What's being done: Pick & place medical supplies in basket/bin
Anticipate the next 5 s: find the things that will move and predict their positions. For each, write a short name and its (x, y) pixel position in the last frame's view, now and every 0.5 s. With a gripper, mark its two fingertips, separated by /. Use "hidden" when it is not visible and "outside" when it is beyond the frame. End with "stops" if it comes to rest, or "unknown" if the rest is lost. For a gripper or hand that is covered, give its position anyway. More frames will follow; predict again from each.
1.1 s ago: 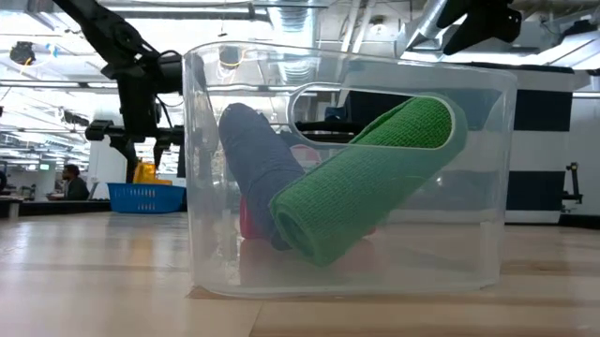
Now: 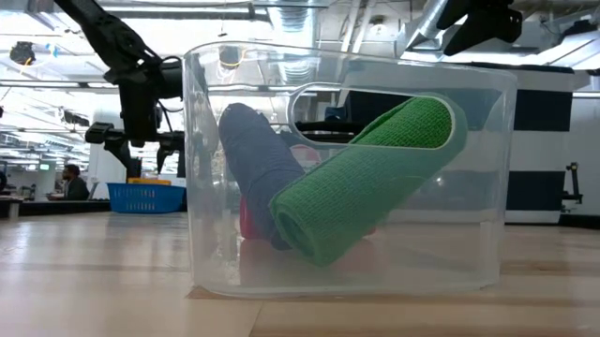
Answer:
robot's left gripper: (133, 167)/(159, 169) (176, 137)/(194, 131) (239, 39)/(236, 20) (222, 1)/outside (155, 24)/(153, 21) (146, 64)/(144, 61) (147, 73)/(145, 72) (149, 80)/(147, 78) stops
robot's right gripper: (437, 35)/(444, 57) (435, 35)/(443, 57) (438, 28)/(443, 51) outside/(456, 3) outside outside outside outside outside outside outside

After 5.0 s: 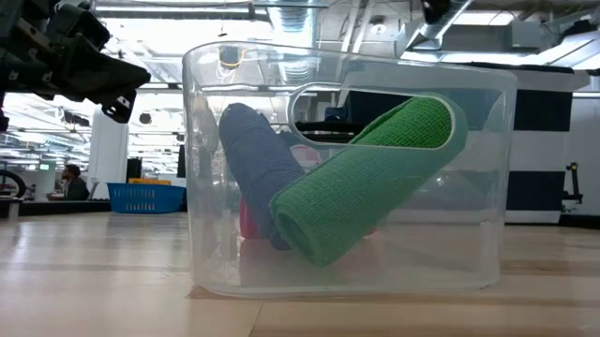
robot's right gripper: outside (451, 5)/(433, 31) (474, 41)/(455, 62) (488, 71)/(469, 88) (492, 92)/(474, 108) stops

